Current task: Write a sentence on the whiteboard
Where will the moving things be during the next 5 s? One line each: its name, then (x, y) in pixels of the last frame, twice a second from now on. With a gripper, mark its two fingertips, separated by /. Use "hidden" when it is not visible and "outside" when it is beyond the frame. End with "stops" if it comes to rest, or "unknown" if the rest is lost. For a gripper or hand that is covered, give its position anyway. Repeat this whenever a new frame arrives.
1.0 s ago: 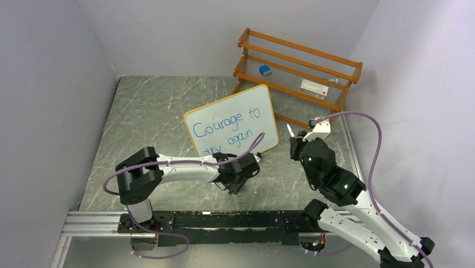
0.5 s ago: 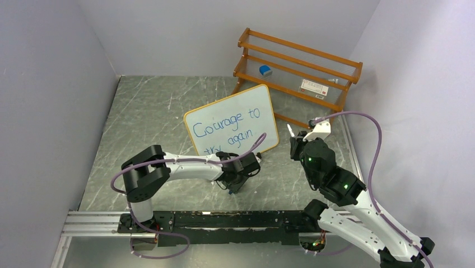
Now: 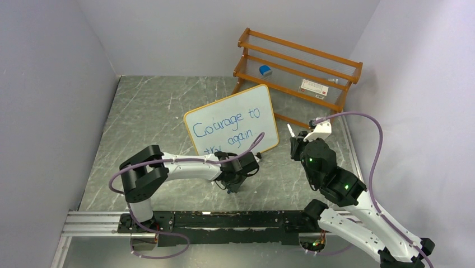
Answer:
white marker: (292, 135) (286, 133) (268, 131) (249, 132) (239, 130) (240, 128) (240, 127) (240, 126) (240, 125) stops
blue marker cap: (229, 192) hidden (229, 132) (226, 118) (224, 109) (225, 108) (226, 108) (227, 108) (230, 110) (231, 107) (231, 105)
robot's left gripper: (232, 188)/(234, 189) (234, 160)/(235, 161) (228, 122)/(229, 122) (226, 111)/(227, 111) (222, 104)/(222, 104) (223, 105)/(224, 105) (224, 105)/(225, 104) (226, 105)/(227, 105) (229, 108)/(229, 108) (231, 106)/(231, 106) (233, 105)/(233, 104)
robot's right gripper: (293, 137)/(295, 137) (287, 135)/(289, 135) (268, 133)/(270, 133) (251, 132)/(253, 131) (241, 134)/(242, 133) (242, 132)/(244, 131) (242, 132)/(244, 131) (242, 131)/(244, 130) (241, 129)/(243, 128) (239, 124)/(241, 123) (240, 122)/(242, 121)

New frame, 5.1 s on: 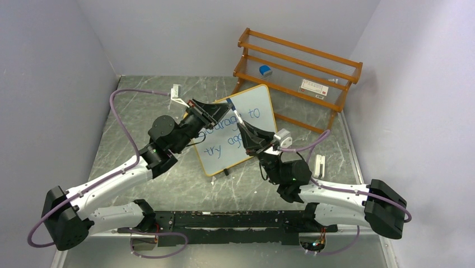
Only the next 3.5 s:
white marker: (240, 121) (242, 118) (256, 125) (275, 141) hidden hidden hidden (278, 173)
blue marker cap: (231, 104) (232, 102) (248, 109) (271, 129) hidden hidden hidden (275, 181)
robot's left gripper: (232, 106)/(233, 105) (236, 123)/(236, 123) (210, 121)/(222, 122) (166, 111)/(190, 110) (143, 116)/(169, 113) (131, 124)/(157, 119) (126, 126)/(151, 120) (117, 134)/(143, 128)
robot's right gripper: (240, 121)/(242, 120) (240, 118)/(242, 117) (254, 125)/(256, 124) (277, 145)/(279, 146) (289, 158)/(291, 159) (287, 168)/(289, 168) (280, 167)/(291, 174) (282, 143)/(304, 153)

